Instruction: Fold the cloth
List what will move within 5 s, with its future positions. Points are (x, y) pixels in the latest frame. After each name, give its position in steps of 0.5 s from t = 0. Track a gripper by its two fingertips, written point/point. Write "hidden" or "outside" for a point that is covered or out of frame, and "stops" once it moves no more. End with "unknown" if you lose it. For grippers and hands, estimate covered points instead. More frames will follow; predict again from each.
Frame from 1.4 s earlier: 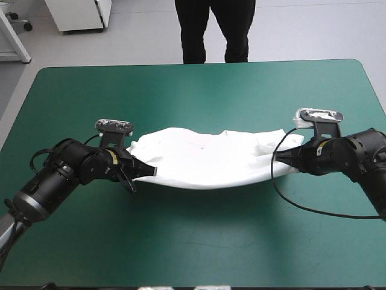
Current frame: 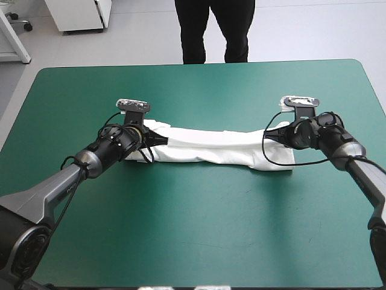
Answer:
white cloth: (213, 147) (213, 147) (213, 147) (213, 147) (214, 147) (215, 147) (214, 148) (213, 146) (213, 141) (212, 137) (208, 135)
left gripper: (147, 135)/(148, 138) (145, 133)/(154, 140) (145, 130)/(162, 143) (187, 137)/(198, 144) (207, 146)/(211, 149) (209, 149)/(212, 151) (209, 149)/(212, 151) (209, 149)/(212, 151) (209, 150)/(212, 151) (209, 148)/(211, 150) (196, 129)/(199, 131)
right gripper: (284, 139)/(284, 136) (304, 137)/(306, 126) (323, 134)/(327, 116) (319, 126)/(322, 111) (303, 130)/(309, 116) (284, 141)/(293, 128) (275, 146)/(281, 138) (270, 143)/(273, 140) (268, 127)/(270, 124) (267, 117)/(269, 114) (262, 113)/(264, 110)

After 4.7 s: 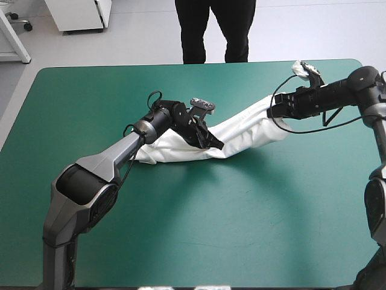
white cloth: (212, 135) (205, 134) (187, 134) (177, 137) (173, 140) (173, 140) (173, 140) (183, 141) (206, 143) (229, 145) (276, 153)
left gripper: (209, 147)/(211, 149) (185, 112)/(187, 114) (145, 93)/(147, 96) (128, 83)/(130, 86) (120, 79)/(122, 83) (109, 77)/(111, 81) (112, 78)/(113, 82) (115, 80)/(116, 83) (117, 80)/(118, 84) stops
right gripper: (267, 114)/(269, 111) (257, 111)/(259, 108) (210, 114)/(212, 111) (178, 117)/(183, 113) (179, 113)/(186, 107) (225, 113)/(229, 101) (218, 135)/(225, 123) (220, 138)/(227, 128) (241, 140)/(245, 133) (262, 142)/(263, 138) (313, 157)/(313, 154)

